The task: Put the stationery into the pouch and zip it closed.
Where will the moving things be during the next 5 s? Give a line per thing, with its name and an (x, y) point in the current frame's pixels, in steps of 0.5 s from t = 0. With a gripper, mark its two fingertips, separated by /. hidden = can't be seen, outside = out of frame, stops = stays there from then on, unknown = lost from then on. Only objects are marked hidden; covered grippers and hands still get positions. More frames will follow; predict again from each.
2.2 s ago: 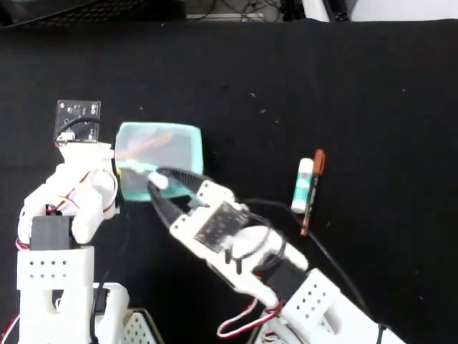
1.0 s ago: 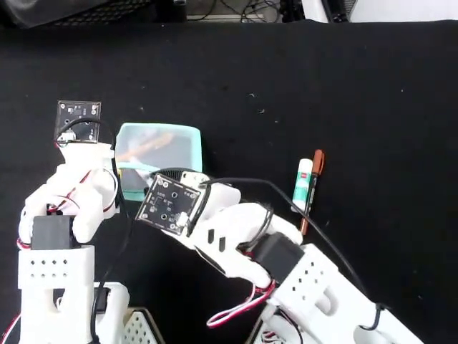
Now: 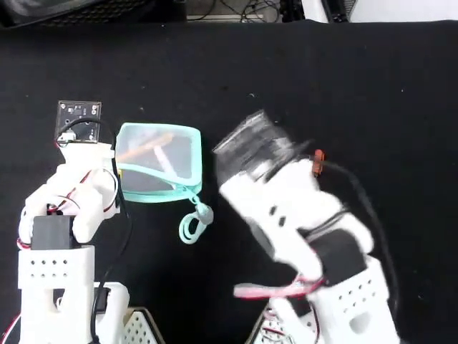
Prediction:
green and white glue stick: hidden (303, 186) (296, 188) (288, 191) (289, 217) (283, 218) (271, 218) (220, 203) (169, 188) (155, 173) (155, 188)
right gripper: (252, 145)/(225, 171) (317, 155)/(288, 161) (305, 165)/(282, 170) (294, 174)/(277, 180) (289, 199)/(275, 206) (281, 201)/(267, 208) (265, 192)/(250, 201) (210, 178)/(196, 192) (156, 164)/(143, 183) (145, 153)/(131, 173) (146, 173)/(138, 194)

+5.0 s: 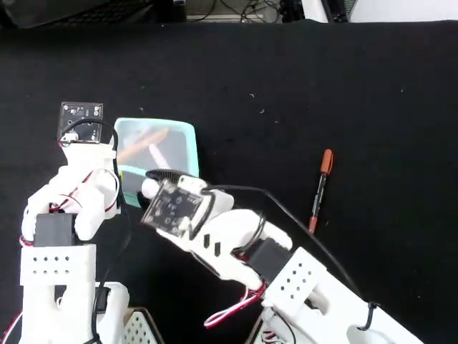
thin white stick: (161, 160) (169, 163) stops
green and white glue stick: (155, 188) (157, 158) stops
black marker with brown cap: (321, 191) (321, 191) hidden (321, 191) (321, 191) (318, 192) (274, 192) (219, 193) (165, 193) (152, 186) (141, 180)
right gripper: (146, 173)/(138, 194) (192, 139)/(156, 182) (308, 146)/(273, 158) (337, 156)/(309, 157) (332, 168)/(318, 167) (326, 163)/(315, 163) (279, 165)/(268, 171) (222, 170)/(211, 184) (165, 176)/(153, 196) (151, 169)/(138, 189) (138, 165)/(126, 184)

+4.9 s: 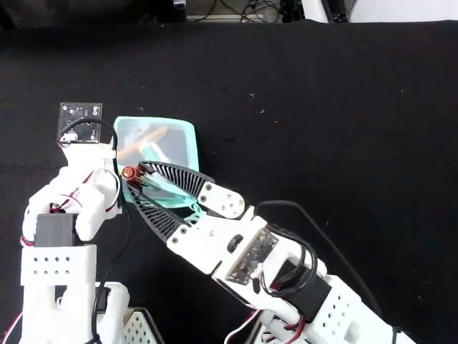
thin white stick: (169, 163) (170, 163) (170, 163) (170, 163) (174, 158) (177, 153) (180, 149) stops
green and white glue stick: (154, 157) (155, 157) (155, 158) (155, 158) (149, 155) (143, 153) (141, 149) (144, 142) (153, 142) stops
black marker with brown cap: (141, 179) (139, 185) (138, 188) (140, 184) (144, 183) (147, 181) (149, 178) (149, 172) stops
right gripper: (139, 163)/(127, 183) (137, 171)/(124, 191) (136, 176)/(123, 197) (140, 173)/(129, 192) (146, 181)/(138, 198) (152, 189)/(146, 204) (159, 189)/(153, 207) (167, 177)/(157, 208) (200, 169)/(183, 202) (218, 170)/(190, 205) (219, 178)/(193, 206)

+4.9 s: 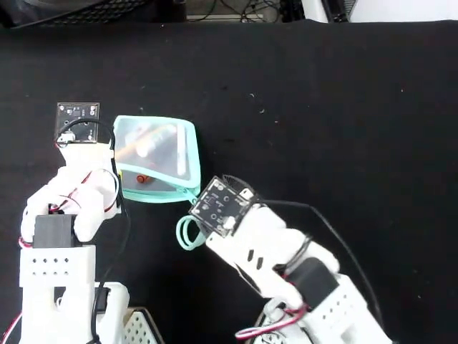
teal mesh zipper pouch: (157, 159) (157, 159) (157, 159) (157, 158) (157, 157) (133, 151) (123, 139) (137, 155) (150, 171) (164, 187) (167, 183)
green and white glue stick: (155, 142) (155, 142) (155, 142) (155, 141) (157, 140) (136, 146) hidden hidden hidden hidden hidden
black marker with brown cap: (149, 173) (149, 173) (149, 172) (150, 171) (146, 167) (130, 155) (136, 140) hidden hidden hidden hidden
orange pen: (140, 143) (140, 143) (140, 143) (140, 143) (140, 143) (116, 151) hidden hidden hidden hidden hidden
left gripper: (114, 171)/(119, 172) (114, 171)/(119, 172) (114, 170)/(119, 172) (113, 170)/(118, 171) (112, 169)/(117, 171) (92, 149)/(97, 150) (94, 119)/(100, 118) (107, 123)/(114, 122) (121, 126)/(127, 125) (135, 130)/(141, 128) (86, 135)/(120, 128)
right gripper: (223, 176)/(193, 206) (206, 187)/(192, 203) (202, 186)/(191, 199) (198, 184)/(189, 195) (192, 181)/(187, 189) (174, 142)/(167, 151) (162, 133)/(156, 141) (157, 139)/(152, 148) (153, 146)/(147, 155) (148, 153)/(143, 162) (154, 145)/(149, 155)

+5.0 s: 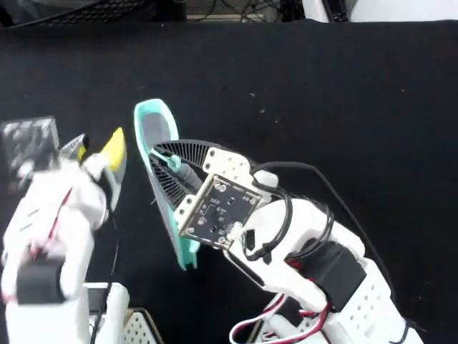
teal mesh zipper pouch: (167, 183) (166, 182) (165, 182) (162, 178) (161, 175) (164, 176) (166, 177) (167, 177) (164, 179) (164, 177) (167, 170)
left gripper: (86, 135)/(120, 128) (109, 161)/(146, 167) (132, 185)/(168, 204) (142, 180)/(175, 203) (146, 172)/(176, 195) (151, 175)/(180, 199) (156, 179)/(185, 203) (159, 177)/(186, 202) (156, 178)/(183, 204) (154, 183)/(187, 212) (168, 188)/(215, 223)
right gripper: (154, 145)/(149, 155) (154, 145)/(149, 154) (154, 145)/(149, 154) (156, 143)/(151, 153) (159, 140)/(153, 149) (162, 136)/(156, 145) (165, 131)/(159, 141) (172, 141)/(167, 151) (168, 156)/(164, 166) (160, 145)/(155, 154) (167, 114)/(161, 123)

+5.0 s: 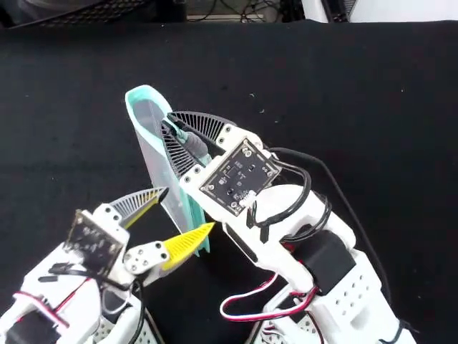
teal mesh zipper pouch: (167, 170) (165, 166) (171, 168) (169, 170) (167, 169) (164, 164) (163, 163) (162, 163) (160, 164) stops
left gripper: (168, 188)/(215, 223) (132, 157)/(181, 180) (114, 161)/(170, 179) (144, 171)/(192, 201) (159, 173)/(202, 207) (152, 161)/(195, 190) (144, 158)/(191, 182) (140, 159)/(190, 181) (141, 159)/(188, 184) stops
right gripper: (167, 114)/(161, 123) (173, 120)/(167, 128) (174, 120)/(167, 128) (172, 122)/(165, 130) (174, 128)/(168, 137) (183, 141)/(178, 150) (194, 145)/(189, 154) (203, 142)/(190, 165) (195, 146)/(181, 171) (177, 154)/(170, 168) (185, 161)/(178, 175)

